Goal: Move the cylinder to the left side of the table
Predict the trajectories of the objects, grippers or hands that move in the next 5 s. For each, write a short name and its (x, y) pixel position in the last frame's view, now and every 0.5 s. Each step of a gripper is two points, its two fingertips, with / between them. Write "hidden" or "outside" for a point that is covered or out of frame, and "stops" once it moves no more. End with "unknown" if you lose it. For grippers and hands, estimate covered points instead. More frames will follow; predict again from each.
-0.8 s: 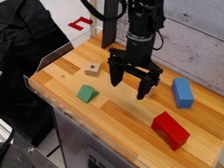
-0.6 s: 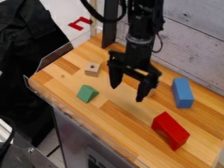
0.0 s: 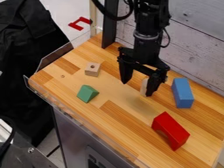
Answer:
wooden cylinder: (148, 88) (147, 88) (146, 87) (146, 88) (135, 64) (119, 63) (109, 66) (109, 75) (109, 78) stops
black robot gripper: (124, 83)/(148, 96) (136, 84)/(157, 94) (136, 85)/(153, 92) (137, 86)/(152, 92) (126, 62)/(141, 68) (110, 62)/(125, 66) (100, 65)/(115, 69) (100, 74)/(115, 78) (98, 77)/(115, 81) (97, 58)/(122, 65) (111, 58)/(139, 68)

